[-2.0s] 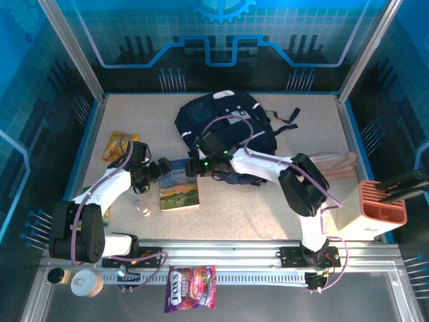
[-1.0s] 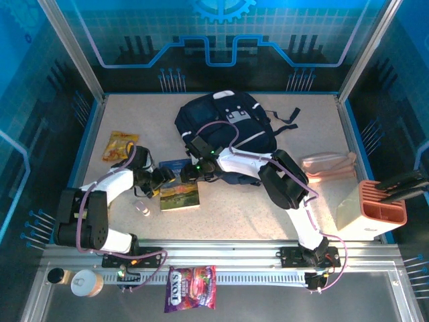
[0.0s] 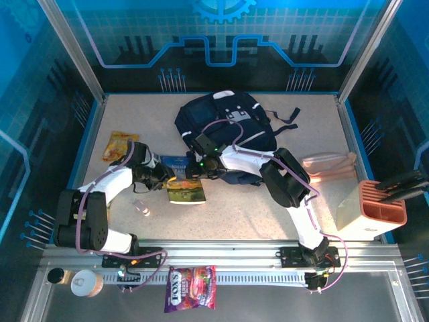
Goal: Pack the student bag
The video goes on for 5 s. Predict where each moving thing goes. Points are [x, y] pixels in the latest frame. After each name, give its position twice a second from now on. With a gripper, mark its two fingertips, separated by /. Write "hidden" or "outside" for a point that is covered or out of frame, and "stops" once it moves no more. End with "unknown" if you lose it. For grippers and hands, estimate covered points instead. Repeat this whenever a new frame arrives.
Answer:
Animal Farm paperback book: [182, 179] [163, 168] [178, 151] [192, 134] [201, 123] [216, 123] [252, 125] [285, 135] [297, 141] [300, 143] [304, 144]
robot's left gripper: [172, 181]/[176, 178] [156, 169]/[157, 167] [165, 135]/[166, 133] [194, 130]/[194, 128] [196, 128]/[196, 126] [194, 134]/[198, 122] [200, 139]/[217, 132] [235, 143]/[251, 150] [244, 150]/[253, 158] [246, 151]/[248, 153] [246, 138]/[247, 139]
robot's right gripper: [190, 178]/[198, 178] [201, 166]/[212, 167] [217, 146]/[231, 156] [216, 134]/[224, 149] [215, 131]/[219, 141] [222, 134]/[222, 135] [259, 135]/[260, 136] [293, 146]/[295, 147] [301, 152]/[303, 153] [301, 152]/[303, 153] [306, 154]/[307, 155]

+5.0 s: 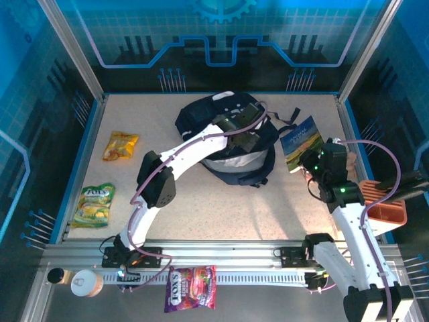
Animal Farm paperback book: [304, 144] [286, 145] [257, 137] [241, 130] [238, 128] [235, 127] hidden hidden hidden hidden hidden
navy blue backpack: [229, 137] [229, 138] [230, 140] [230, 140] [229, 140] [228, 140] [227, 140] [225, 140] [225, 140] [218, 135] [214, 132]
robot's left gripper: [246, 138]/[247, 139] [242, 124]/[242, 124] [242, 120]/[242, 120] [238, 116]/[238, 116] [235, 114]/[236, 114] [235, 118]/[238, 118] [209, 134]/[224, 131] [176, 148]/[186, 138] [185, 150]/[189, 145] [183, 141]/[184, 141] [181, 145]/[181, 145]
robot's right gripper: [306, 154]/[307, 155] [290, 156]/[291, 157] [262, 149]/[263, 150] [244, 136]/[245, 138] [236, 136]/[243, 146] [260, 147]/[271, 159] [271, 149]/[286, 161] [262, 148]/[277, 159] [247, 153]/[263, 163] [235, 149]/[248, 154] [233, 135]/[248, 138]

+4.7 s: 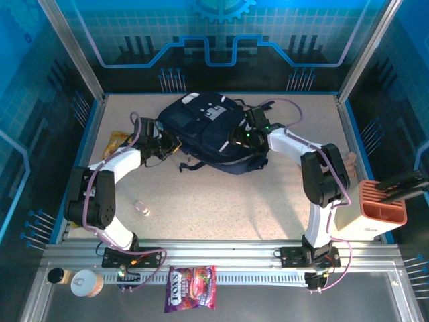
robot's right gripper: [231, 139]/[244, 144] [229, 138]/[246, 138] [195, 170]/[203, 168] [192, 156]/[199, 156] [195, 155]/[198, 155] [209, 158]/[211, 158] [216, 160]/[221, 160] [192, 163]/[201, 161] [193, 157]/[201, 156] [200, 155]/[202, 155] [206, 155]/[208, 155]

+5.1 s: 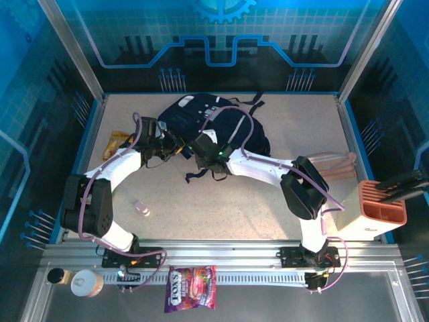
navy blue backpack: [215, 130] [216, 130] [215, 130] [214, 130] [213, 130] [211, 130] stops
robot's left gripper: [184, 145]/[184, 144] [184, 146]/[184, 145] [183, 145]/[183, 145] [183, 145]/[183, 145] [181, 145]/[182, 145] [178, 139]/[181, 135] [167, 157]/[173, 145] [184, 162]/[188, 152] [187, 158]/[187, 157] [186, 158]/[186, 157] [186, 151]/[186, 150]
robot's right gripper: [207, 156]/[209, 155] [217, 159]/[221, 159] [218, 156]/[221, 156] [233, 160]/[234, 160] [240, 161]/[240, 161] [237, 164]/[237, 164] [202, 170]/[202, 170] [199, 169]/[199, 169] [208, 171]/[208, 171] [240, 165]/[240, 165] [238, 167]/[238, 167]

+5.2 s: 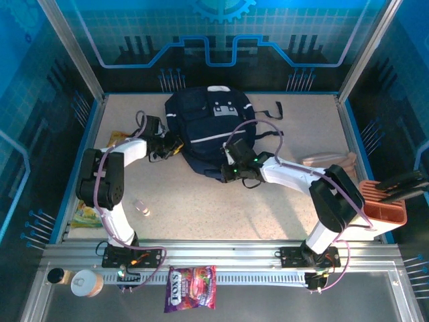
robot's left gripper: [180, 148]/[182, 146] [162, 156]/[172, 145] [173, 174]/[185, 164] [178, 172]/[183, 167] [179, 170]/[181, 169] [179, 170]/[180, 169] [178, 170]/[179, 169] [174, 168]/[181, 164] [187, 146]/[205, 146] [216, 146]/[228, 158] [221, 147]/[229, 157]
robot's right gripper: [226, 173]/[226, 172] [200, 179]/[200, 179] [199, 179]/[200, 179] [205, 179]/[205, 179] [226, 172]/[226, 172] [243, 165]/[243, 165] [252, 150]/[253, 150] [251, 142]/[262, 142] [252, 144]/[269, 146] [267, 144]/[284, 151] [268, 143]/[284, 150]

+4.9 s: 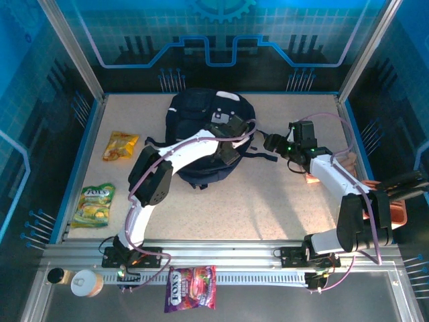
navy blue backpack: [209, 135] [207, 138] [205, 141] [204, 143] [204, 144] [203, 144] [204, 143] [206, 143] [208, 142] stops
robot's left gripper: [221, 146]/[230, 157] [225, 150]/[225, 150] [220, 149]/[220, 149] [219, 152]/[219, 152] [218, 151]/[219, 152] [217, 152]/[218, 152] [217, 152]/[218, 152] [220, 149]/[220, 150] [225, 145]/[225, 145] [231, 141]/[231, 141] [232, 141]/[232, 141]
robot's right gripper: [268, 143]/[285, 150] [267, 143]/[283, 150] [256, 142]/[269, 148] [236, 125]/[244, 129] [231, 125]/[238, 128] [232, 134]/[235, 135] [234, 134]/[235, 134] [237, 136]/[237, 136] [235, 143]/[235, 143] [235, 147]/[235, 147] [227, 152]/[228, 152]

